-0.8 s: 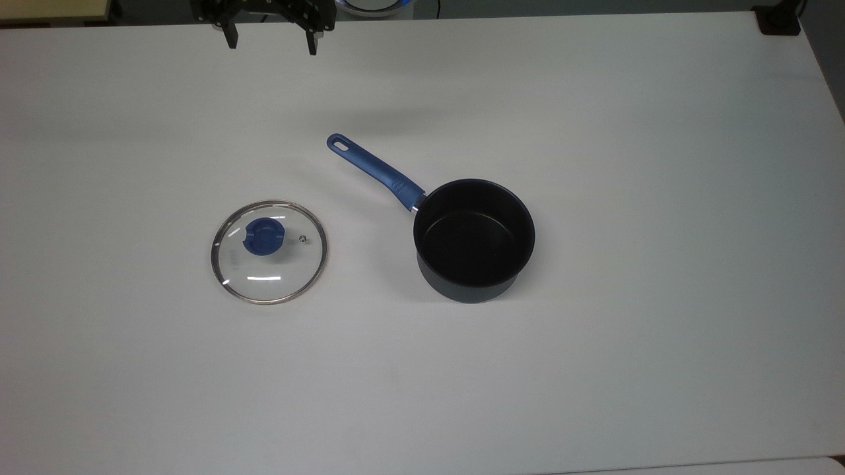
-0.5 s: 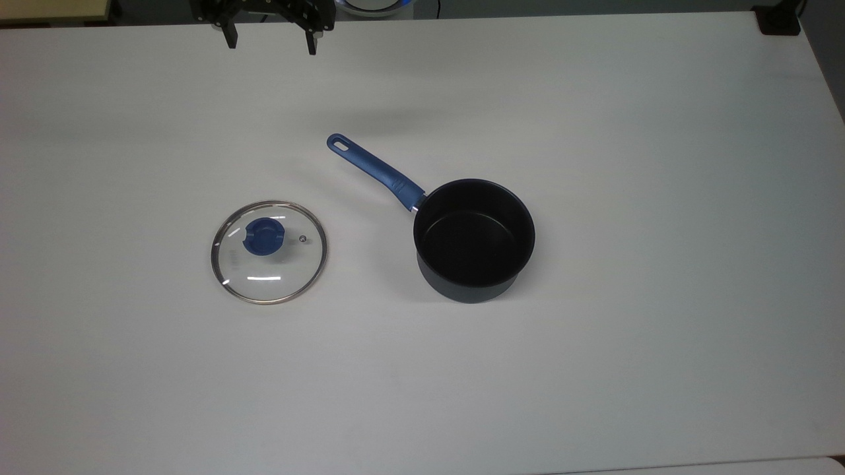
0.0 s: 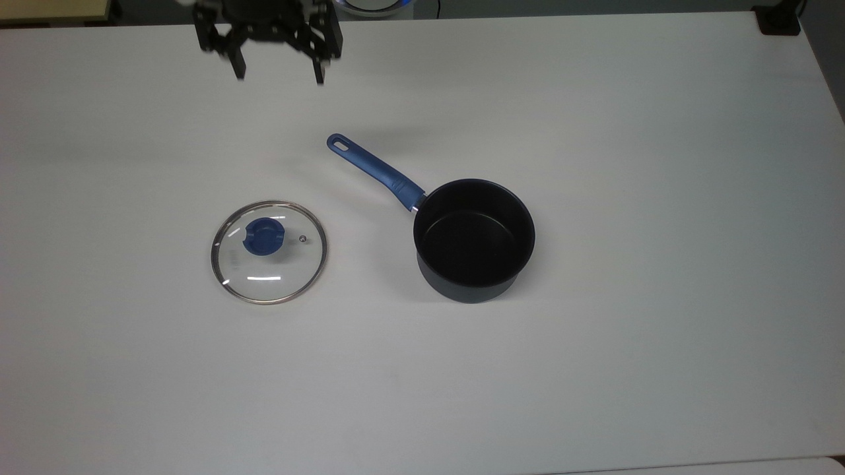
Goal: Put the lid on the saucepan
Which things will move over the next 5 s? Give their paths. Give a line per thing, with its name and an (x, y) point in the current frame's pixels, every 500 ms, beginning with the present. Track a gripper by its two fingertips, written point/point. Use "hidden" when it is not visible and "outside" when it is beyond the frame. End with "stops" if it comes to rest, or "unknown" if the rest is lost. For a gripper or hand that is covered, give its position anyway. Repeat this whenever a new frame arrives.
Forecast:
glass lid with blue knob: (269, 251) (269, 251) (269, 251) (269, 251) (268, 250) (254, 242) (230, 195) (340, 201) (434, 213) (467, 226) (474, 230)
gripper: (245, 73)/(317, 78) (228, 175)/(294, 183) (227, 228)/(288, 237) (238, 238)/(290, 242) (246, 241)/(285, 244) (229, 233)/(269, 237) (195, 179)/(238, 185) (319, 189)/(363, 191) (418, 199)/(460, 197) (452, 217)/(492, 216) (458, 223)/(502, 222)

